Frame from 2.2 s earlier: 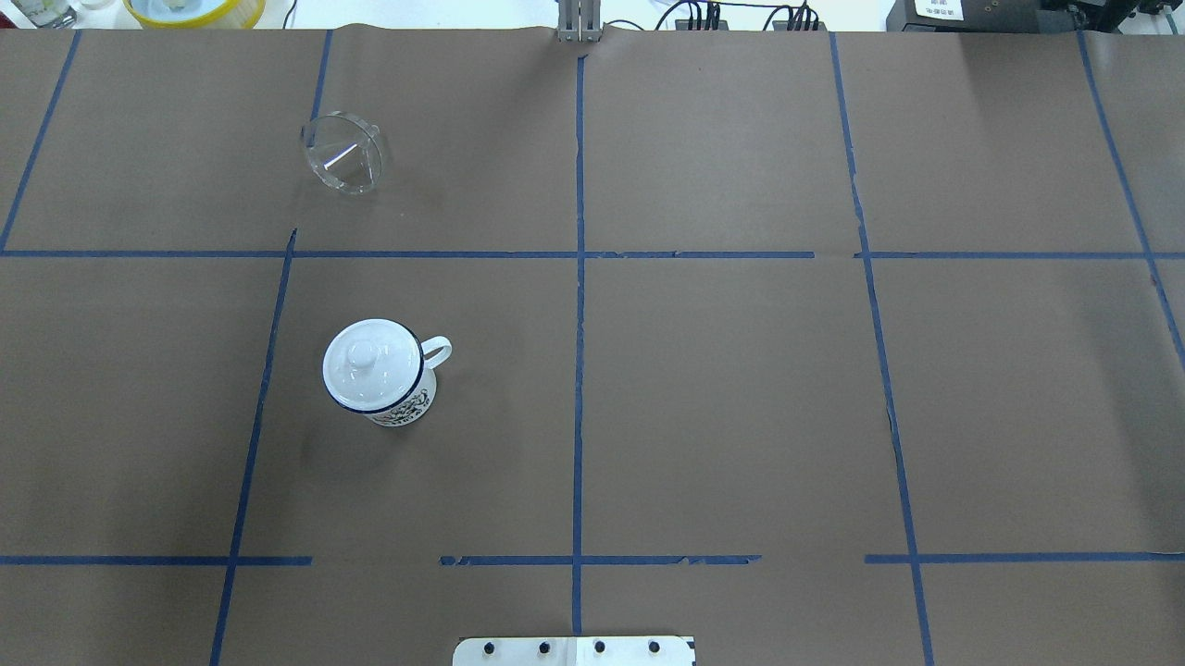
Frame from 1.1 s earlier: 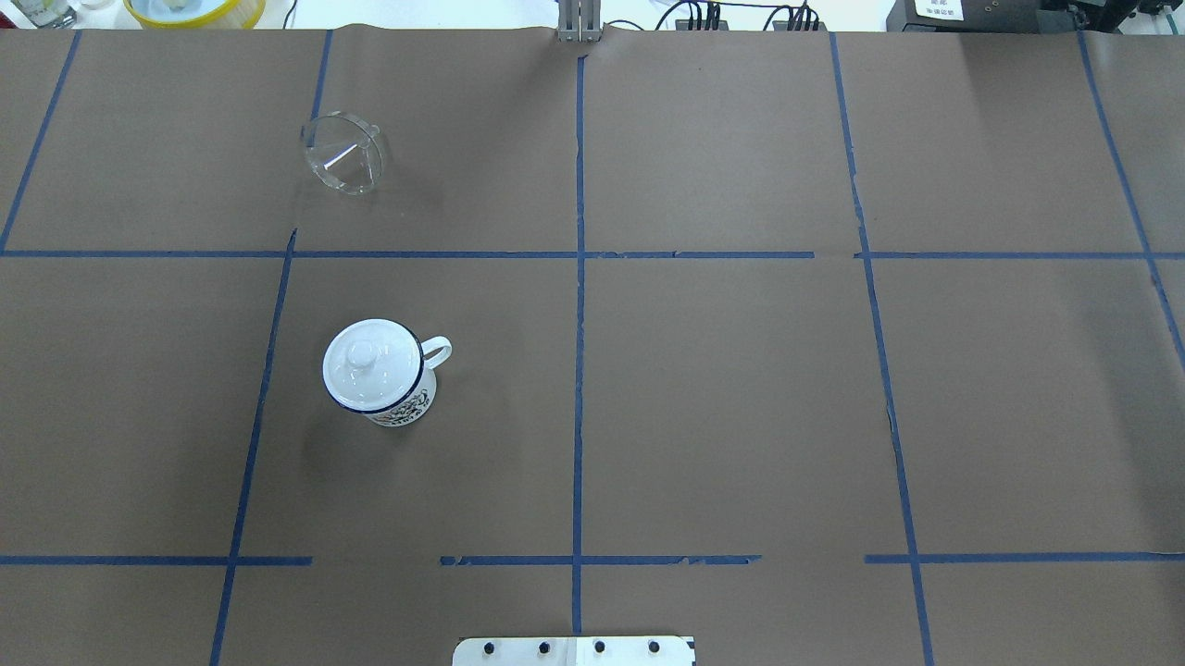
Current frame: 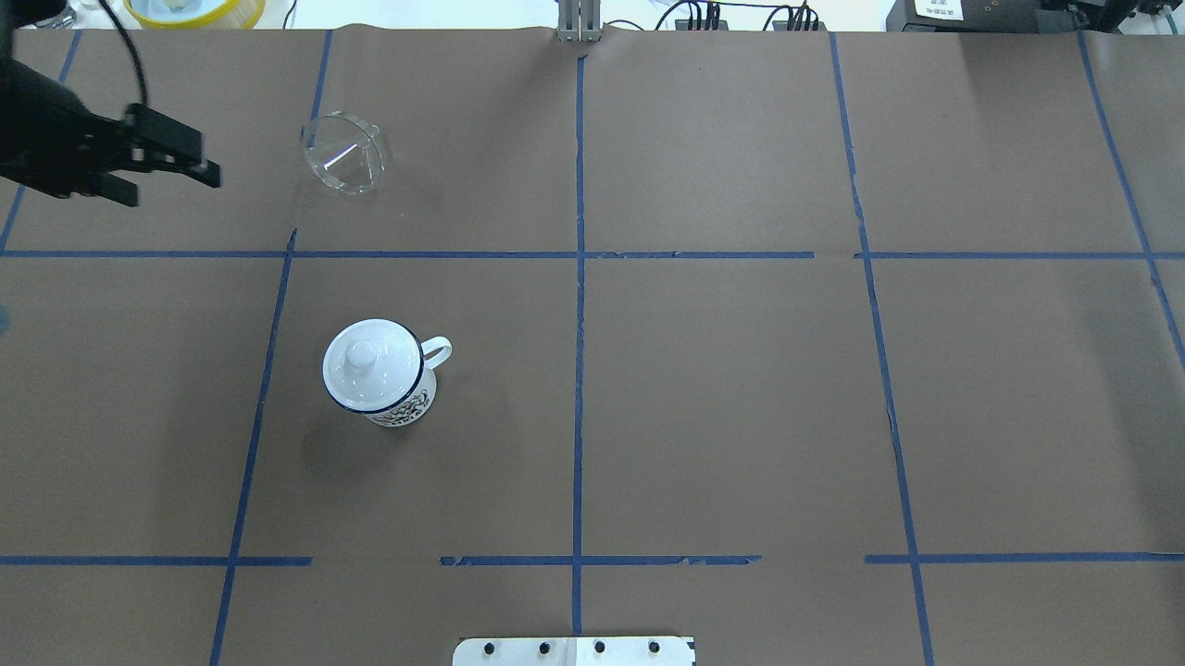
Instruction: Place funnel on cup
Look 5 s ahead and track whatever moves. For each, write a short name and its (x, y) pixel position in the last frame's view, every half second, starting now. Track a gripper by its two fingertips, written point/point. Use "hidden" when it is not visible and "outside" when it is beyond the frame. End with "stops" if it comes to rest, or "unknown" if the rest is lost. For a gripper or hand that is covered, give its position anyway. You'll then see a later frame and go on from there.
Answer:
white round cup lid: (372, 364) (372, 364) (372, 364) (372, 364) (373, 364) (375, 364) (374, 362) (321, 354) (274, 370) (275, 412) (276, 455)
robot's left gripper: (144, 199)/(221, 183) (309, 294)/(390, 274) (333, 340)/(413, 321) (324, 350)/(402, 333) (330, 353)/(398, 338) (336, 357)/(398, 342) (354, 356)/(383, 349) (318, 333)/(349, 327) (190, 374)/(223, 370) (217, 433)/(245, 430) (245, 471)/(272, 468)

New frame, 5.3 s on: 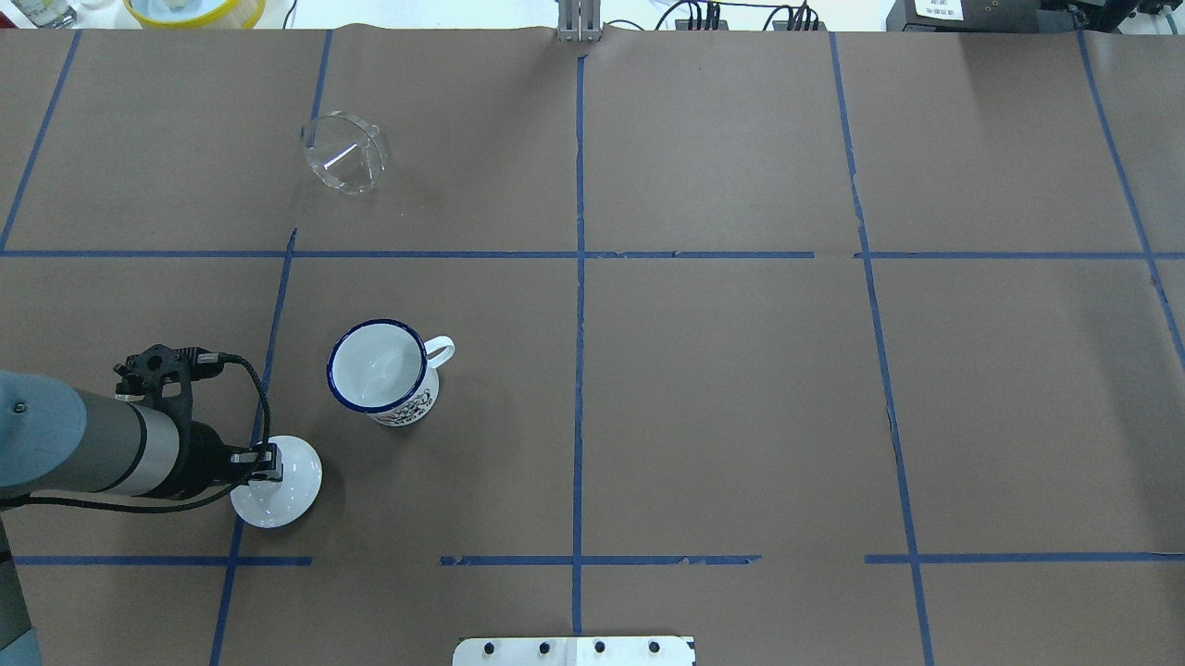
clear glass funnel: (344, 152) (344, 152) (344, 152) (344, 152) (344, 152) (344, 152) (344, 152) (348, 135) (357, 118) (320, 142) (293, 179)
robot's left gripper: (252, 476)/(279, 472) (228, 471)/(292, 463) (197, 356)/(265, 329) (276, 234)/(317, 171) (331, 169)/(352, 106) (328, 148)/(345, 87) (329, 136)/(342, 84) (349, 98)/(350, 95) (358, 78)/(358, 75) (363, 65)/(365, 61) (301, 146)/(303, 143)

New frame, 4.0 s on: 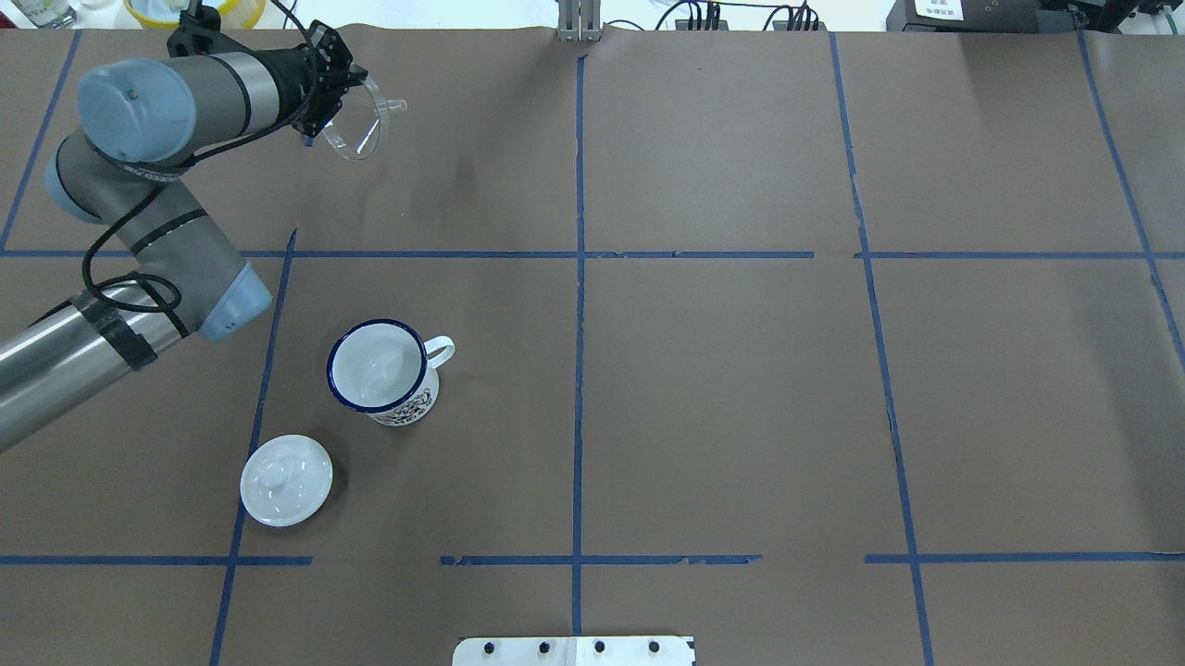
clear glass funnel: (357, 117) (316, 144) (295, 185) (315, 254) (335, 322) (356, 334) (364, 346) (369, 356) stops
robot's left gripper: (359, 76)/(359, 74) (362, 65)/(363, 61) (298, 167)/(300, 164) (332, 314)/(336, 312) (377, 308)/(381, 306) (400, 305)/(403, 303) (405, 320)/(408, 319) (409, 327)/(412, 325) (413, 339)/(419, 336) (381, 348)/(435, 323) (272, 301)/(356, 282)

